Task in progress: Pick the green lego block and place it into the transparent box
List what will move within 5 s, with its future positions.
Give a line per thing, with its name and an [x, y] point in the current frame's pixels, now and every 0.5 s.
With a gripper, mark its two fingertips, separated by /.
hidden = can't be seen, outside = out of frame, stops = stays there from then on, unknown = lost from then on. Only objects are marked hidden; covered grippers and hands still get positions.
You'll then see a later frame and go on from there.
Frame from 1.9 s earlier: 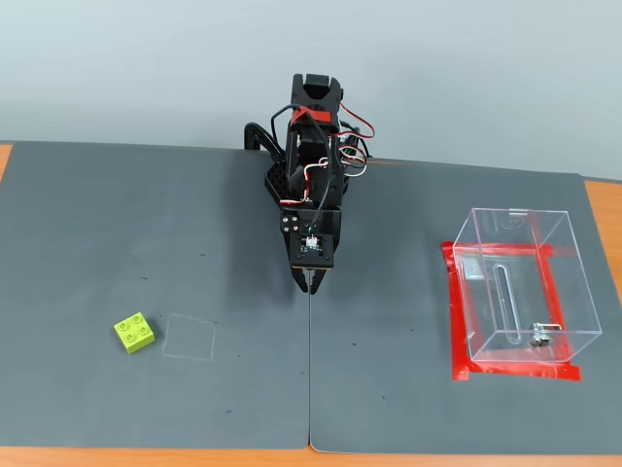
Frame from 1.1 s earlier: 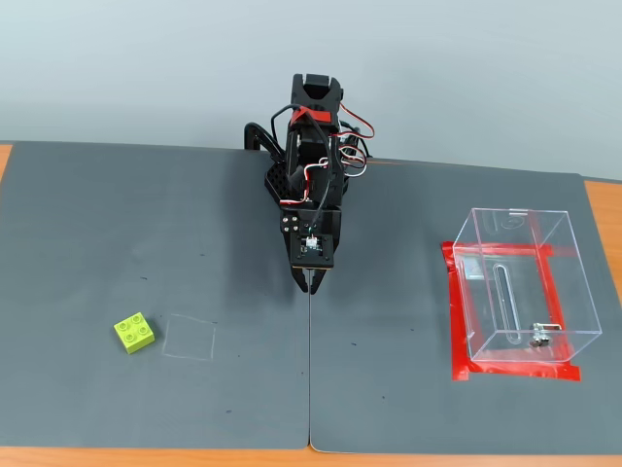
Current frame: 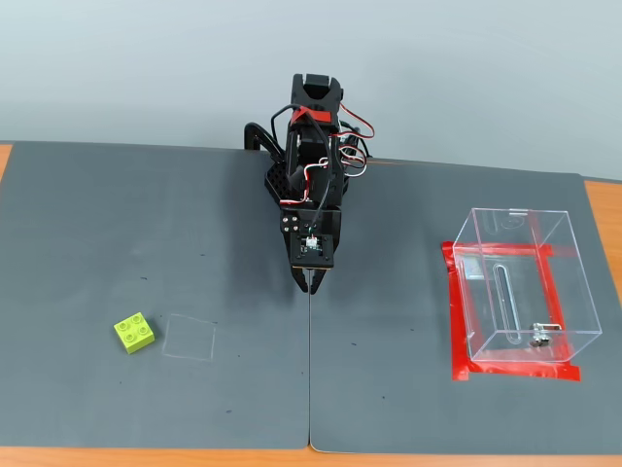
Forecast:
gripper: [306, 293]/[306, 293] [306, 293]/[306, 293] [303, 293]/[303, 293] [283, 280]/[283, 280] [227, 252]/[227, 252] [195, 252]/[194, 252] [163, 271]/[140, 251] [154, 309]/[125, 290] [144, 324]/[108, 300] [127, 329]/[94, 299] [134, 350]/[99, 321]

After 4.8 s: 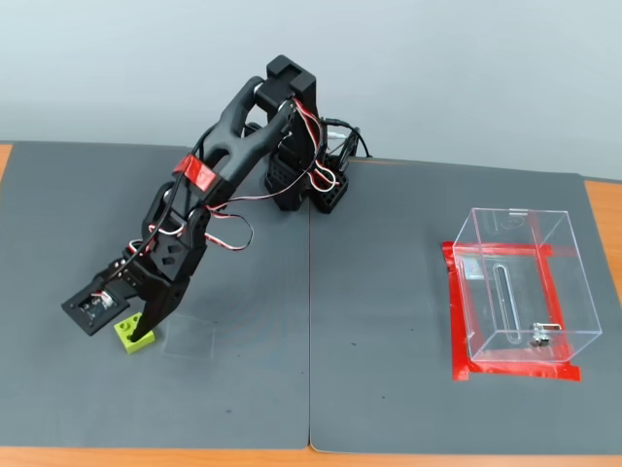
green lego block: [134, 333] [134, 333] [133, 333] [135, 340] [137, 341] [139, 331] [292, 320] [454, 279] [525, 236] [536, 242] [525, 277]
gripper: [127, 343]/[92, 313] [142, 353]/[108, 324] [142, 356]/[116, 335] [141, 356]/[125, 343] [142, 356]/[128, 345] [147, 347]/[130, 336] [305, 337]/[283, 335] [473, 284]/[457, 293] [534, 234]/[532, 245] [537, 241]/[538, 253] [544, 238]/[546, 253]

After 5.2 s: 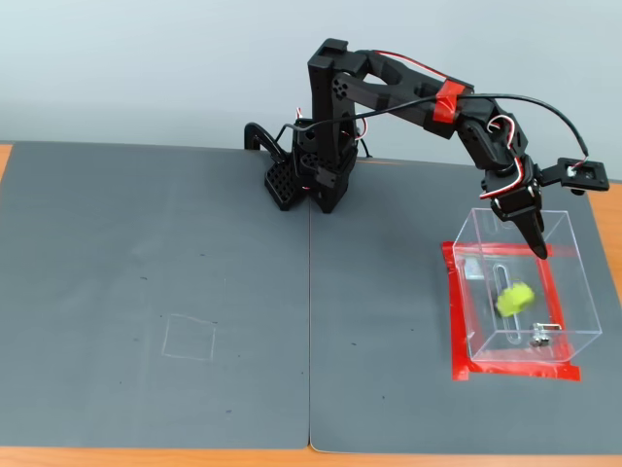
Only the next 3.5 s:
gripper: [544, 237]/[548, 254] [547, 235]/[548, 243] [503, 242]/[503, 242] [406, 253]/[406, 253] [322, 264]/[322, 264] [319, 298]/[319, 298] [308, 295]/[308, 295] [307, 294]/[307, 294]

